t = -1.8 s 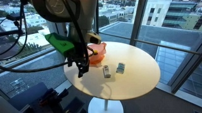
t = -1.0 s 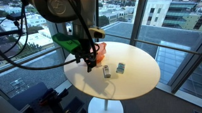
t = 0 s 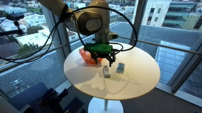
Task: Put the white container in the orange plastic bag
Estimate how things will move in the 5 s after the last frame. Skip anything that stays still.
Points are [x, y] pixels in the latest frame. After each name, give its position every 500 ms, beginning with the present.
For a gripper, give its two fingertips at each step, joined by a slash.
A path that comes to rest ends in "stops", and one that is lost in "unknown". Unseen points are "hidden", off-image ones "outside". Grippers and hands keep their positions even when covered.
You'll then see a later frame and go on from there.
gripper: [110, 67]/[97, 64] [110, 67]/[97, 64] [108, 68]/[96, 66] [109, 70]/[97, 69] [111, 70]/[100, 70] [112, 70]/[102, 70] [114, 72]/[103, 72] [113, 74]/[104, 74] [113, 75]/[105, 75] [113, 76]/[107, 76] [114, 74]/[107, 74]

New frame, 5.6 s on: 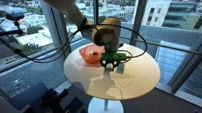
white container: [110, 66] [109, 65] [108, 66] [106, 64] [103, 57] [99, 51] [96, 51] [92, 52] [92, 54] [94, 56] [94, 58]
gripper: [112, 71]/[106, 70] [112, 70]/[105, 70] [111, 71]/[104, 70] [109, 70]/[102, 70] [106, 61]/[99, 61] [103, 54]/[96, 55] [98, 52]/[92, 53] [94, 55]/[88, 55] [95, 58]/[89, 58] [97, 60]/[91, 60] [97, 62]/[91, 61]

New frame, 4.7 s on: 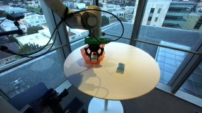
white container: [94, 56] [94, 59] [94, 68] [94, 70] [94, 70] [94, 70] [94, 70] [94, 70] [94, 70] [95, 70] [95, 67]
gripper: [97, 60]/[91, 60] [97, 62]/[91, 62] [98, 62]/[91, 62] [99, 60]/[89, 59] [101, 61]/[90, 60] [102, 68]/[91, 68] [100, 72]/[89, 71] [100, 73]/[89, 72] [99, 74]/[90, 74] [98, 74]/[91, 74] [98, 71]/[92, 71]

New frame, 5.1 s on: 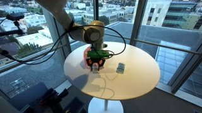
white container: [95, 67] [95, 63] [94, 59] [94, 57] [93, 55] [94, 54] [94, 51] [95, 52] [96, 57] stops
orange plastic bag: [94, 57] [94, 56] [94, 56] [94, 55] [94, 54] [95, 53] [97, 53] [97, 53] [100, 56] stops
bottle with yellow cap: hidden hidden [95, 56] [95, 55] [95, 54] [96, 53] [98, 52] [99, 53] [103, 55] stops
gripper: [98, 71]/[92, 70] [98, 66]/[92, 66] [97, 62]/[91, 62] [97, 60]/[91, 60] [96, 58]/[90, 58] [97, 56]/[91, 56] [98, 52]/[92, 52] [99, 51]/[93, 51] [100, 51]/[94, 51] [102, 50]/[93, 50] [108, 53]/[98, 52]

